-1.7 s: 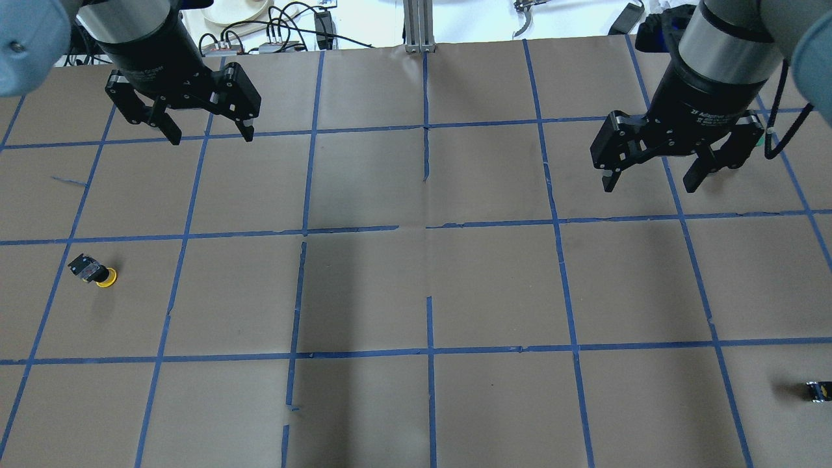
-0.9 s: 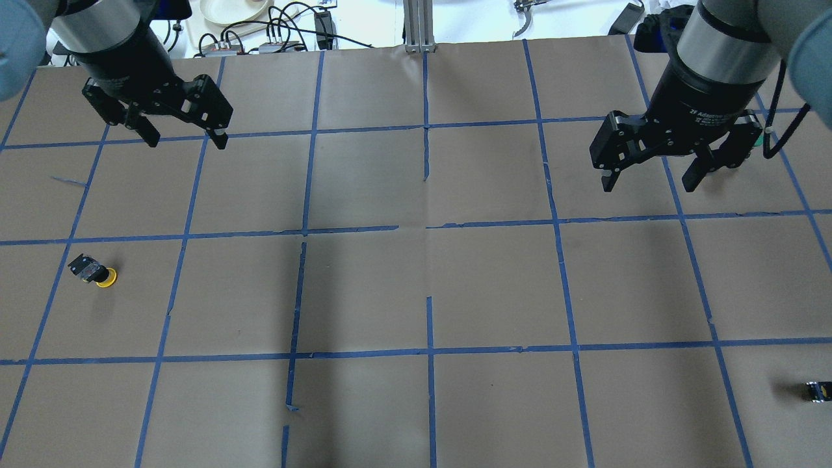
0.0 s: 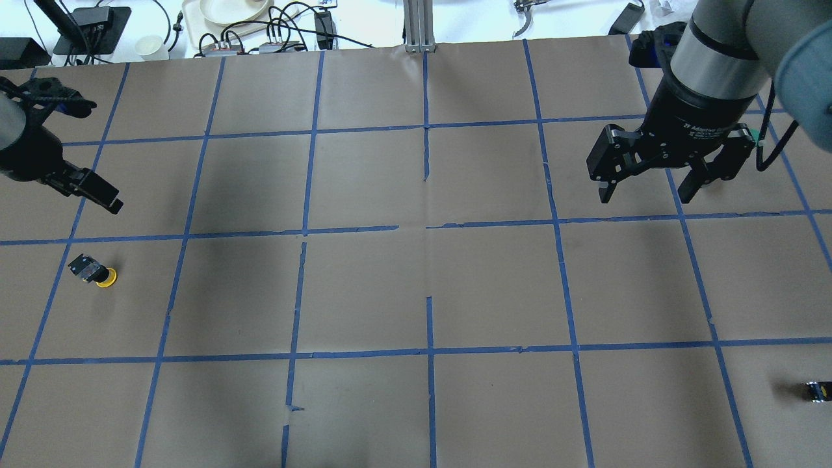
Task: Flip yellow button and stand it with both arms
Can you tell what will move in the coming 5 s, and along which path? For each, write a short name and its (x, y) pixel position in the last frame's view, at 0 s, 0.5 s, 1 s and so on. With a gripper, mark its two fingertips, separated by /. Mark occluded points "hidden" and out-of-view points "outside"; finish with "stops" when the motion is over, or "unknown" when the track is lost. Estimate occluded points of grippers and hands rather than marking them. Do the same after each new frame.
yellow push button: (94, 272) (94, 272) (94, 272) (95, 269) (97, 265) (115, 257) (187, 246) (281, 235) (362, 207) (415, 165) (423, 125)
robot's left gripper: (72, 192)/(117, 208) (58, 232)/(95, 251) (66, 252)/(96, 276) (75, 256)/(96, 278) (89, 260)/(98, 271) (99, 243)/(108, 253) (173, 235)/(182, 242) (270, 226)/(280, 229) (350, 200)/(359, 191) (403, 163)/(407, 144) (407, 128)/(405, 104)
robot's right gripper: (605, 198)/(679, 199) (605, 198)/(679, 199) (605, 198)/(679, 199) (605, 199)/(679, 200) (605, 199)/(679, 200) (605, 198)/(678, 200) (604, 179)/(676, 181) (581, 154)/(647, 175) (546, 124)/(597, 171) (522, 95)/(557, 157) (508, 70)/(532, 142)

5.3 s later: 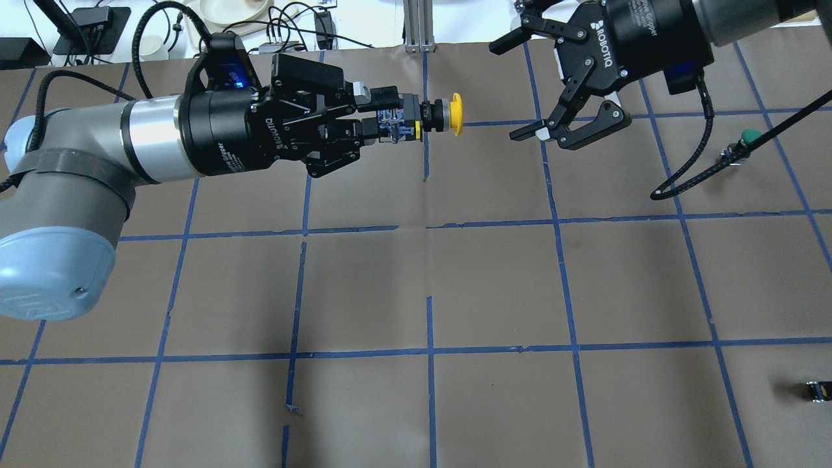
yellow push button: (420, 117) (420, 117) (420, 117) (420, 118) (420, 118) (423, 117) (431, 115) (445, 115) (527, 138) (610, 170) (693, 201)
robot's left gripper: (404, 122)/(402, 99) (404, 121)/(402, 98) (404, 122)/(402, 98) (404, 122)/(402, 98) (404, 123)/(402, 100) (404, 123)/(403, 100) (403, 125)/(401, 98) (384, 148)/(382, 87) (320, 158)/(330, 106) (257, 174)/(293, 141) (204, 155)/(260, 148)
robot's right gripper: (493, 55)/(512, 134) (456, 62)/(471, 144) (436, 64)/(450, 147) (444, 76)/(458, 154) (442, 84)/(454, 155) (439, 103)/(446, 144) (440, 104)/(445, 140) (460, 102)/(466, 137) (540, 125)/(551, 157) (641, 187)/(662, 208) (713, 203)/(738, 210)

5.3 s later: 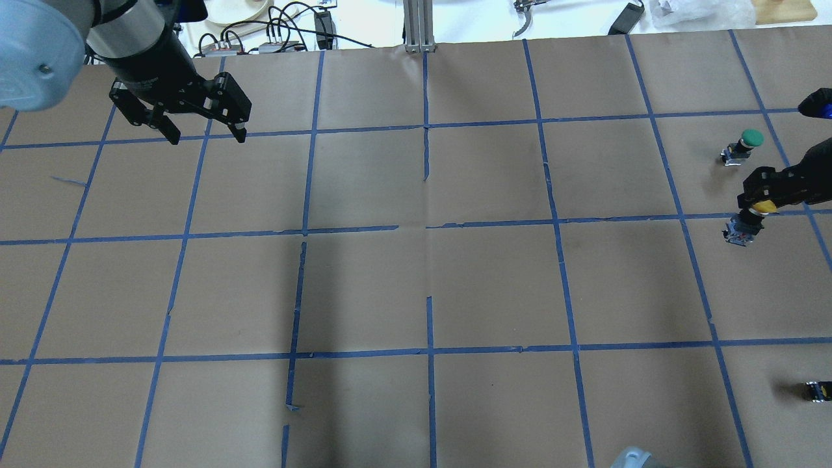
yellow push button: (747, 222) (775, 226) (785, 232) (780, 241) (776, 247) stops
robot's left gripper: (180, 140)/(240, 138) (168, 138)/(231, 137) (170, 141)/(234, 140) (161, 142)/(227, 141) (156, 141)/(222, 140) (150, 142)/(216, 140) (148, 144)/(215, 141) (146, 145)/(213, 142) (138, 147)/(206, 144) (129, 147)/(198, 142) (129, 151)/(198, 143)
robot's right gripper: (743, 202)/(767, 204) (779, 208)/(802, 205) (782, 219)/(805, 215) (779, 227)/(802, 222) (768, 231)/(791, 226) (766, 234)/(789, 230) (764, 240)/(814, 231) (794, 215)/outside (764, 180)/(827, 180) (677, 189)/(748, 190) (609, 210)/(681, 208)

